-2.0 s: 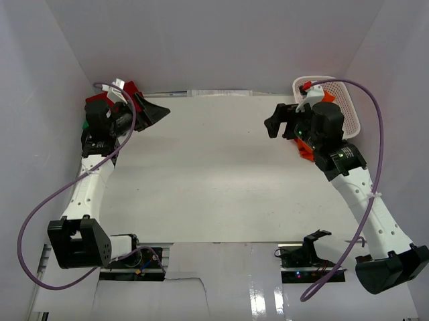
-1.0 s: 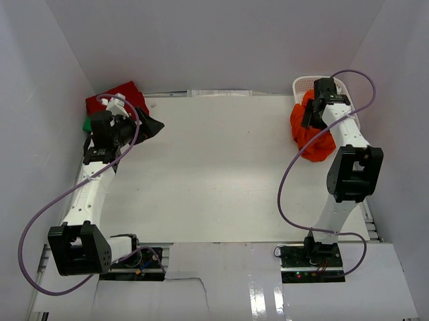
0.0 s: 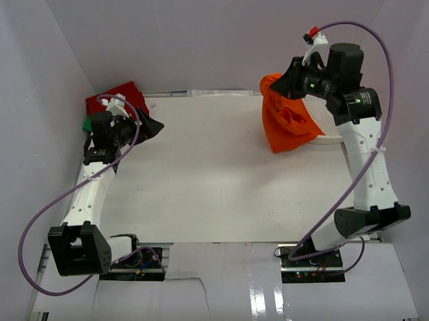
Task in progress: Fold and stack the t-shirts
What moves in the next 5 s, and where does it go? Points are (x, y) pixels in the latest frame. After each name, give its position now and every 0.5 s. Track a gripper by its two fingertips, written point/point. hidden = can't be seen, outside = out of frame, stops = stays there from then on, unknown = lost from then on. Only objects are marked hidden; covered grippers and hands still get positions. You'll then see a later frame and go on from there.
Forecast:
orange t-shirt: (288, 118) (278, 134) (200, 169) (179, 197) (174, 203) (174, 203) (174, 203) (187, 182) (226, 144) (248, 155) (250, 156)
robot's left gripper: (147, 131)/(163, 125) (143, 129)/(160, 123) (142, 130)/(158, 123) (140, 131)/(157, 124) (130, 141)/(147, 130) (124, 149)/(139, 135) (125, 150)/(139, 137) (121, 152)/(135, 137) (155, 152)/(169, 141) (195, 157)/(210, 150) (216, 161)/(216, 161)
robot's right gripper: (272, 85)/(272, 85) (279, 80)/(279, 80) (180, 109)/(180, 108) (234, 121)/(256, 117) (220, 175)/(235, 169) (201, 167)/(212, 163) (194, 168)/(198, 166) (170, 127)/(170, 127) (254, 98)/(254, 98) (263, 115)/(263, 115) (265, 116)/(265, 116)

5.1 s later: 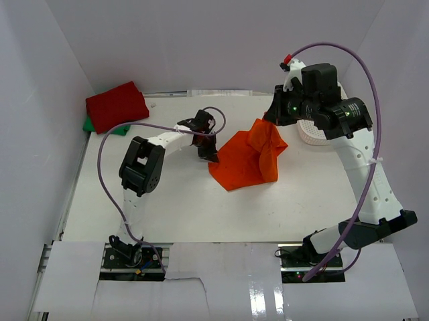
orange t-shirt: (250, 156) (234, 153) (219, 150) (219, 156) (220, 161) (220, 161) (220, 160) (218, 157) (214, 154) stops
robot's left gripper: (217, 161)/(217, 161) (169, 112)/(169, 112) (158, 151)/(158, 151) (146, 161)/(161, 148) (186, 119)/(200, 114) (193, 129)/(204, 126) (202, 128)/(202, 128) (200, 100)/(200, 100) (202, 104)/(202, 104) (203, 115)/(203, 115) (209, 115)/(209, 115)
robot's right gripper: (265, 116)/(265, 116) (276, 81)/(276, 81) (275, 155)/(275, 155) (279, 176)/(285, 176) (266, 158)/(278, 159) (260, 150)/(272, 150) (259, 149)/(270, 150) (246, 148)/(257, 149) (230, 122)/(244, 121) (222, 107)/(224, 100) (220, 110)/(216, 107)

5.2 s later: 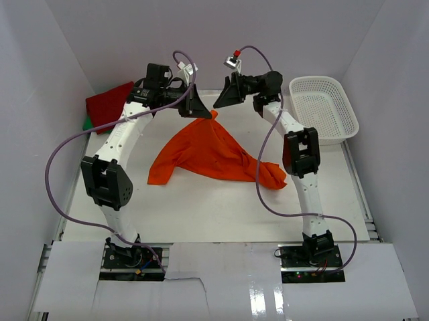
orange t-shirt: (212, 153) (212, 152) (213, 152) (220, 147) (238, 138) (246, 140) stops
robot's left gripper: (212, 116)/(212, 116) (216, 115)/(216, 115) (217, 112)/(217, 112) (188, 103)/(197, 101) (176, 141)/(188, 139) (185, 170)/(198, 173) (215, 164)/(228, 169) (234, 170)/(244, 177) (246, 165)/(256, 172) (249, 168)/(258, 175) (252, 162)/(253, 162)
robot's right gripper: (216, 105)/(213, 106) (217, 110)/(214, 112) (217, 116)/(217, 116) (228, 96)/(228, 96) (260, 84)/(260, 84) (274, 54)/(274, 54) (273, 81)/(273, 81) stops

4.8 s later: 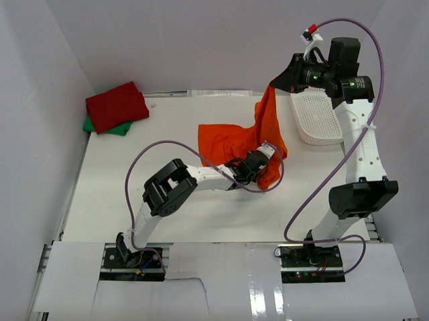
orange t-shirt: (248, 143) (248, 140) (239, 133) (233, 133) (230, 146) (218, 166) (212, 186) stops
robot's left gripper: (250, 167)/(254, 169) (248, 161)/(248, 161) (206, 116)/(206, 116) (167, 113)/(167, 113) (152, 123)/(152, 123) (129, 116)/(129, 116) (184, 136)/(184, 136) (191, 140)/(198, 136) (191, 111)/(203, 107) (185, 129)/(198, 128) (188, 137)/(194, 135)
robot's right gripper: (270, 83)/(270, 83) (271, 83)/(271, 83) (283, 81)/(283, 81) (292, 90)/(292, 90) (309, 124)/(309, 124) (329, 109)/(329, 109) (288, 128)/(288, 128) (279, 125)/(279, 125) (279, 123)/(279, 123) (278, 119)/(278, 119) (278, 118)/(278, 118)

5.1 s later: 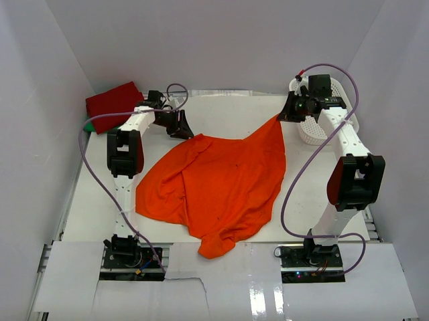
orange t-shirt: (214, 184) (214, 184) (212, 181) (211, 181) (211, 181) (211, 181) (212, 178) (213, 167) (213, 134) (216, 156) (198, 169)
robot's left gripper: (189, 138)/(194, 136) (193, 140)/(195, 140) (179, 130)/(179, 130) (160, 126)/(179, 125) (164, 125)/(180, 124) (170, 128)/(184, 126) (177, 128)/(177, 128) (168, 117)/(168, 117) (123, 88)/(123, 88) (94, 109)/(94, 109) (121, 100)/(121, 100)
robot's right gripper: (278, 118)/(278, 118) (278, 119)/(278, 119) (277, 119)/(277, 119) (277, 119)/(277, 119) (277, 119)/(277, 119) (278, 119)/(278, 119) (280, 117)/(280, 117) (280, 101)/(280, 101) (287, 89)/(287, 89) (348, 120)/(348, 120) (292, 88)/(292, 88)

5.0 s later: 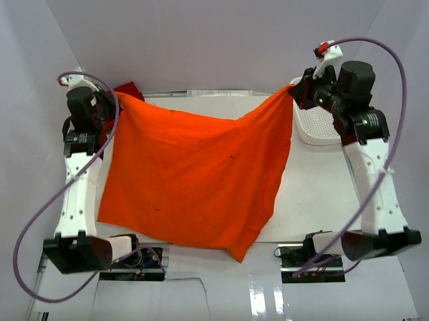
orange t-shirt: (198, 171) (224, 97) (203, 108) (211, 151) (209, 160) (207, 158) (206, 155) (206, 151) stops
robot's left gripper: (118, 99)/(118, 99) (141, 51)/(141, 51) (140, 124)/(140, 124) (141, 163)/(141, 163) (146, 187)/(146, 187) (137, 199)/(137, 199) (132, 197)/(132, 197) (131, 189)/(131, 189) (132, 181)/(132, 181) (130, 172)/(130, 172) (122, 170)/(135, 154)
robot's right gripper: (290, 89)/(290, 89) (299, 44)/(299, 44) (278, 127)/(278, 127) (274, 175)/(274, 175) (278, 188)/(278, 188) (269, 166)/(269, 166) (265, 150)/(265, 150) (263, 134)/(263, 134) (261, 133)/(261, 133) (260, 126)/(260, 126) (256, 119)/(266, 119)

